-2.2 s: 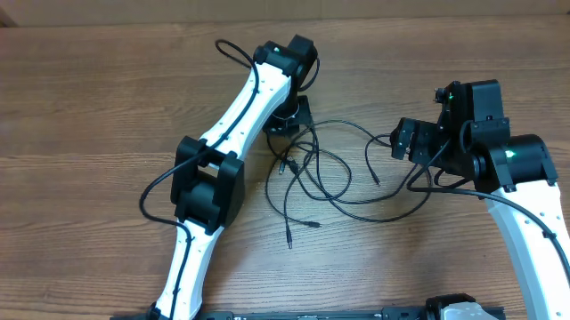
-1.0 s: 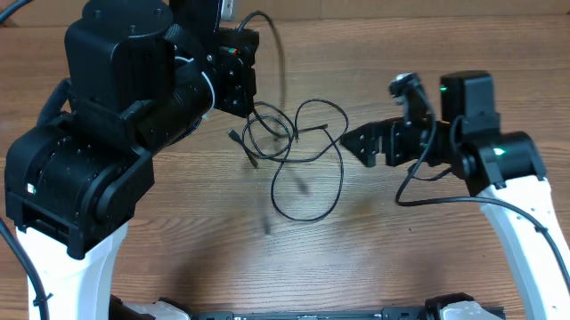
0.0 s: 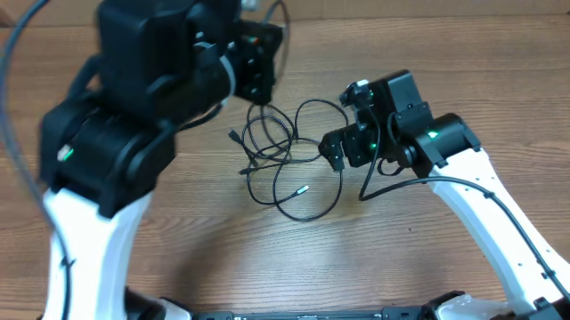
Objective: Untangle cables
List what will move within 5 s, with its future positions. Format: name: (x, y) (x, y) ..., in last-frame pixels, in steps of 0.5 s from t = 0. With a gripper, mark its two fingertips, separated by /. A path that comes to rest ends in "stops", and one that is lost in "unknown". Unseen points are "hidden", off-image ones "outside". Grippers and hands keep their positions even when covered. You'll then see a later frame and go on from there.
thin black cable: (269, 89) (303, 111) (326, 98) (326, 82) (317, 85) (308, 87) (308, 83) (310, 79) (316, 75) (331, 74) (365, 75)
robot's left gripper: (284, 34)/(284, 34) (325, 51)/(325, 51) (353, 54)/(353, 54) (344, 55)/(344, 55) (345, 48)/(346, 48) (334, 41)/(334, 41) (332, 39)/(332, 39) (332, 39)/(332, 39) (330, 38)/(331, 38) (303, 35)/(313, 35) (260, 49)/(294, 47)
robot's right gripper: (324, 151)/(364, 134) (323, 170)/(357, 145) (322, 117)/(365, 95) (320, 83)/(366, 63) (300, 84)/(333, 63) (312, 77)/(319, 73) (308, 68)/(319, 61) (311, 58)/(317, 54) (317, 47)/(317, 47) (339, 44)/(339, 44) (378, 56)/(378, 56)

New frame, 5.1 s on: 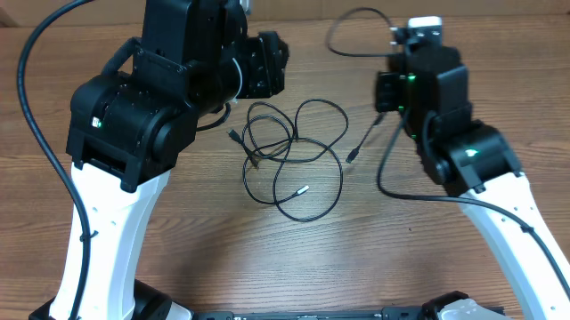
thin black cable: (371, 76) (456, 118) (528, 156) (523, 159) (527, 156) stops
black cable with silver plug: (294, 178) (294, 178) (294, 178) (294, 178) (294, 178) (294, 178) (294, 178) (290, 167) (274, 124) (249, 102) (244, 115)
robot's left gripper: (250, 54)/(285, 52) (184, 81)/(223, 75) (186, 94)/(224, 91) (198, 100)/(240, 101) (179, 155)/(218, 154) (191, 168)/(231, 162) (235, 165)/(263, 164) (253, 169)/(253, 169) (245, 63)/(245, 63) (199, 50)/(199, 50) (161, 66)/(161, 66)
robot's right gripper: (395, 63)/(395, 63) (521, 93)/(521, 93) (556, 115)/(568, 122) (509, 112)/(539, 130) (437, 126)/(475, 135) (377, 141)/(418, 140) (374, 141)/(415, 139) (374, 141)/(415, 139) (373, 137)/(414, 135) (355, 133)/(391, 129) (325, 141)/(359, 147)

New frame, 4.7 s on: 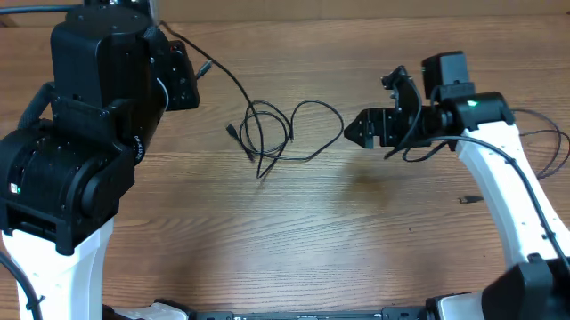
black cable with silver plug: (239, 103) (247, 123) (255, 142) (256, 146) (256, 146) (265, 143) (319, 89) (341, 86) (364, 110) (441, 112) (521, 117)
black cable with wide USB plug: (285, 132) (284, 132) (283, 132) (283, 132) (283, 132) (283, 132) (286, 123) stops
robot's left gripper: (169, 51)/(169, 51) (176, 88)/(176, 88) (206, 102)/(207, 102) (213, 104)/(214, 104) (213, 104)/(214, 104) (214, 104)/(215, 104) (249, 87)/(249, 87) (279, 88)/(279, 88) (301, 109)/(329, 114) (247, 100)/(279, 102) (182, 103)/(218, 99)
robot's right gripper: (349, 136)/(381, 134) (303, 145)/(338, 155) (279, 146)/(317, 155) (276, 172)/(298, 171) (282, 169)/(290, 168) (296, 173)/(296, 173) (356, 75)/(356, 75) (381, 73)/(381, 73) (405, 70)/(405, 70) (512, 39)/(512, 39) outside

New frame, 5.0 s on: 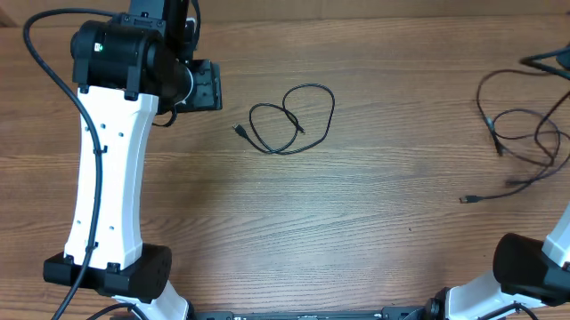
black cable with silver plug: (521, 117) (488, 144) stops
robot's left gripper: (182, 103)/(218, 99) (181, 104)/(217, 100) (178, 125)/(217, 121) (164, 184)/(206, 175) (177, 169)/(219, 161) (141, 186)/(185, 173) stops
robot's right gripper: outside (559, 70)/outside (514, 72)/(559, 96) (457, 119)/(505, 138) (349, 105)/(395, 105) (300, 111)/(341, 104) (272, 138)/(306, 136) (279, 131)/(311, 139) (287, 132)/(319, 147) (289, 136)/(320, 151) (307, 148)/(313, 151)

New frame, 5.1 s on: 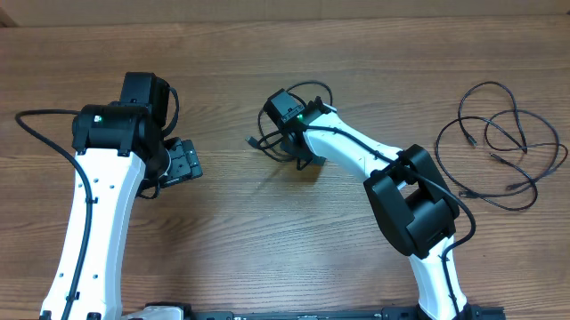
black cable with wide USB plug: (290, 124) (319, 128) (404, 122) (422, 127) (422, 127) (422, 127) (422, 127) (425, 125) (468, 117) (486, 116) (487, 116)
robot's left gripper: (145, 187)/(189, 173) (146, 186)/(190, 172) (146, 184)/(190, 169) (148, 182)/(192, 167) (148, 182)/(192, 167) (148, 182)/(192, 167) (148, 182)/(192, 166) (150, 182)/(193, 166) (151, 178)/(194, 163) (157, 160)/(200, 147) (157, 178)/(207, 169)
robot's right gripper: (310, 150)/(312, 150) (342, 133)/(342, 133) (473, 87)/(473, 87) (495, 95)/(510, 105) (460, 106)/(488, 121) (446, 122)/(475, 135) (446, 130)/(469, 141) (461, 145)/(463, 146) (508, 120)/(508, 120) (477, 107)/(513, 132) (422, 125)/(469, 136)

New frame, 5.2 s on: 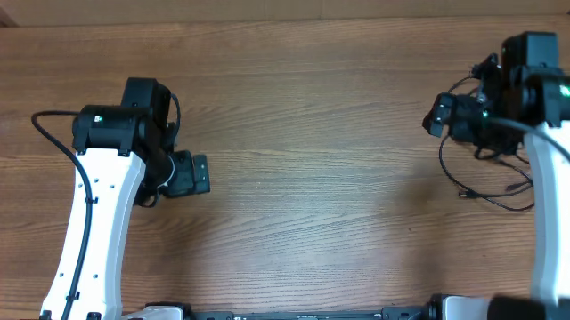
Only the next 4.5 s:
robot's left gripper: (152, 198)/(203, 189) (143, 211)/(195, 200) (130, 237)/(184, 227) (132, 249)/(186, 238) stops
robot's right gripper: (427, 127)/(476, 139) (439, 176)/(494, 184) (439, 199)/(494, 205) (439, 199)/(494, 206) (445, 160)/(504, 159) (425, 170)/(481, 162) (425, 172)/(479, 164) (417, 174)/(467, 171) (409, 180)/(457, 177) (408, 181)/(456, 177)

